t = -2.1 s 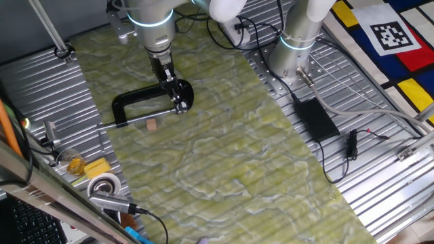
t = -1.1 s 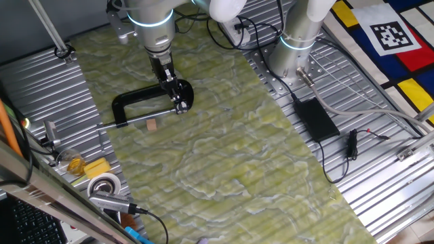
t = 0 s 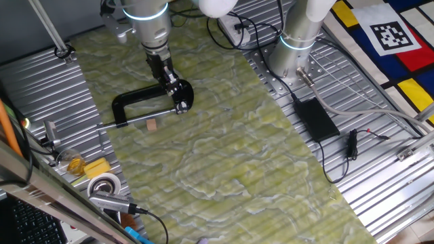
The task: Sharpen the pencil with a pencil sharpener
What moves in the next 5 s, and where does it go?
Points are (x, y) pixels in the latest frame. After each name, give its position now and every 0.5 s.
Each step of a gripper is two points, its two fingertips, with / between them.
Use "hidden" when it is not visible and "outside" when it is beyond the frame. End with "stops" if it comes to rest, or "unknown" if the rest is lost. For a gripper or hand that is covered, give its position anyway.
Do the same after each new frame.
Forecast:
short pencil: (172, 91) (170, 89) (168, 86) (166, 86) (167, 87) (168, 88) (170, 89) (176, 96) (180, 101) (181, 103) (182, 105)
gripper: (172, 94)/(165, 87) (168, 91)/(168, 91) (168, 91)/(168, 91) (168, 90)/(168, 90) (168, 90)/(168, 90) (168, 91)/(168, 91) (169, 91)/(169, 91) (179, 98)/(174, 101) (183, 100)/(178, 102) (184, 103)/(178, 106) (184, 107)/(179, 109)

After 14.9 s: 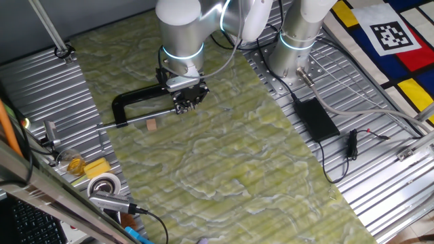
short pencil: (191, 106) (192, 107) (193, 109) (191, 112) (190, 113) (187, 115) (184, 115) (180, 115) (176, 115) (173, 113) (175, 110)
gripper: (193, 109)/(191, 110) (194, 110)/(192, 111) (194, 112)/(192, 113) (192, 115)/(190, 116) (191, 117)/(189, 117) (188, 119)/(186, 120) (185, 120)/(183, 121) (180, 119)/(178, 120) (176, 119)/(174, 119) (175, 116)/(173, 117) (178, 112)/(176, 113)

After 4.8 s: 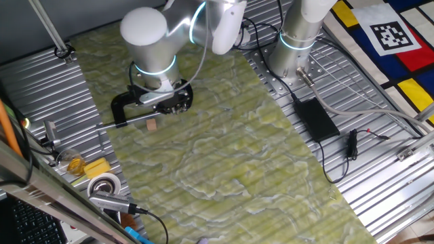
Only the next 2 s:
short pencil: (174, 110) (178, 109) (181, 108) stops
gripper: (176, 113)/(174, 114) (179, 111)/(177, 112) (182, 109)/(180, 110) stops

